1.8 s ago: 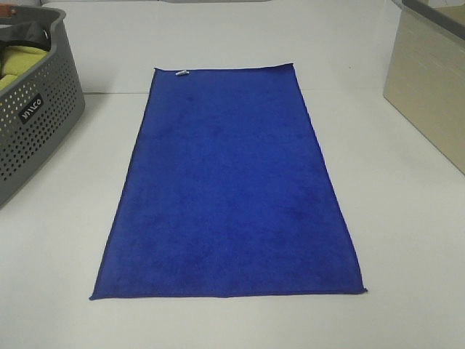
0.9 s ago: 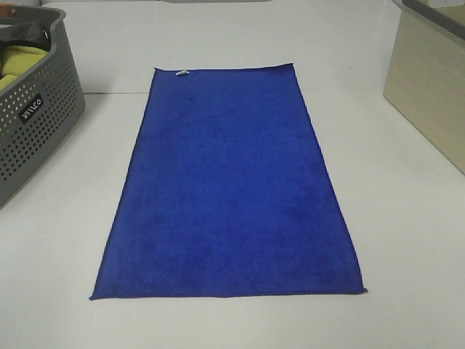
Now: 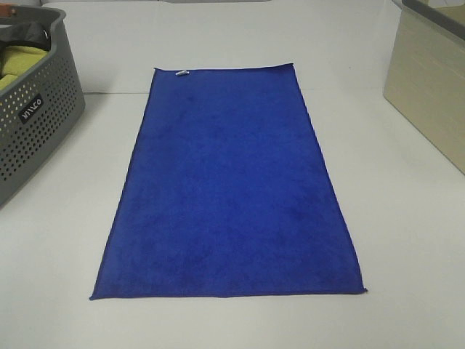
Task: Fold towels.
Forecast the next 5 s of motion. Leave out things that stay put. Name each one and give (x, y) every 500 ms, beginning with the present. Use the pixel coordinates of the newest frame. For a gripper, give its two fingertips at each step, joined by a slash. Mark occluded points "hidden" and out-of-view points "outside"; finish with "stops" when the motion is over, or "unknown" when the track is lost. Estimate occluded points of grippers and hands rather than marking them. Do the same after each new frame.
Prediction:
blue towel: (227, 190) (227, 190) (227, 190) (227, 190) (227, 190) (227, 190) (227, 190) (227, 190) (227, 190) (228, 195) (229, 208)
left gripper: outside outside outside outside outside outside (57, 212)/(22, 232) (99, 246)/(65, 264) (114, 251)/(84, 269) (121, 257)/(96, 274) (115, 281)/(98, 294)
right gripper: outside outside outside outside outside outside (410, 216)/(453, 228) (366, 238)/(414, 251) (340, 253)/(382, 268) (324, 261)/(358, 277) (334, 286)/(357, 297)

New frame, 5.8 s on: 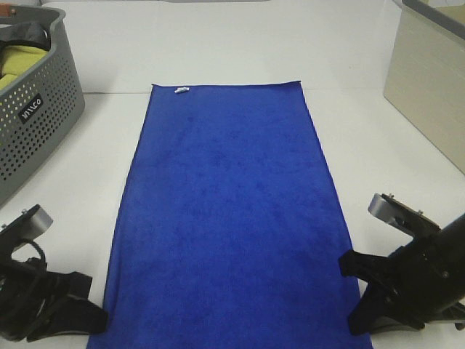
blue towel: (230, 228) (231, 231) (230, 198) (229, 162) (227, 126) (230, 137) (230, 137) (230, 137) (231, 137) (231, 137) (233, 141)
left gripper: (106, 320)/(102, 325) (105, 319)/(101, 324) (121, 233)/(117, 238) (138, 142)/(135, 146) (155, 51)/(153, 55) (157, 86)/(152, 91) (174, 74)/(149, 84) (166, 106)/(131, 116) (161, 140)/(126, 149) (167, 151)/(134, 157) (155, 167)/(146, 167)
right gripper: (350, 326)/(355, 329) (348, 311)/(353, 315) (334, 237)/(338, 240) (319, 159)/(323, 161) (304, 80)/(308, 81) (294, 96)/(301, 99) (290, 97)/(321, 109) (299, 107)/(335, 120) (302, 122)/(335, 134) (300, 142)/(328, 149) (313, 160)/(320, 161)

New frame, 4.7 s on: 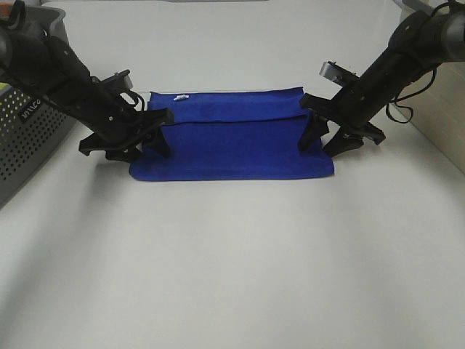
blue towel: (231, 137) (233, 148) (234, 178) (235, 169) (233, 149) (229, 147) (230, 149) (231, 150) (212, 146) (195, 137) (205, 137)
left gripper: (169, 155)/(137, 160) (149, 174)/(144, 173) (133, 207)/(128, 207) (138, 175)/(133, 175) (145, 132)/(141, 132) (151, 125)/(131, 130) (159, 128)/(122, 138) (157, 143)/(140, 147) (139, 129)/(132, 130) (149, 88)/(142, 88) (203, 89)/(196, 90)
right gripper: (300, 148)/(325, 154) (319, 168)/(323, 169) (336, 200)/(340, 200) (336, 168)/(340, 168) (323, 131)/(328, 131) (307, 128)/(326, 135) (295, 126)/(336, 143) (297, 116)/(339, 133) (297, 112)/(340, 129) stops

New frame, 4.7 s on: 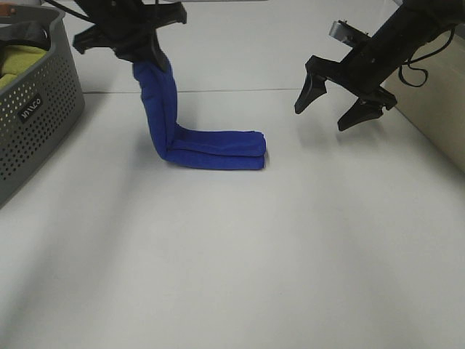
blue towel: (192, 132) (216, 141) (221, 144) stops
left gripper: (166, 69)/(159, 68) (235, 107)/(227, 109) (270, 81)/(245, 95) (222, 24)/(195, 41) (191, 18)/(165, 37) (191, 29)/(165, 47) (170, 21)/(144, 34) (138, 0)/(116, 6) outside outside outside
right gripper: (296, 112)/(340, 129) (296, 113)/(340, 130) (288, 106)/(329, 129) (246, 62)/(278, 97) (188, 75)/(219, 115) (195, 116)/(225, 152) (205, 119)/(241, 151) (251, 96)/(299, 114) (312, 63)/(373, 71) outside outside

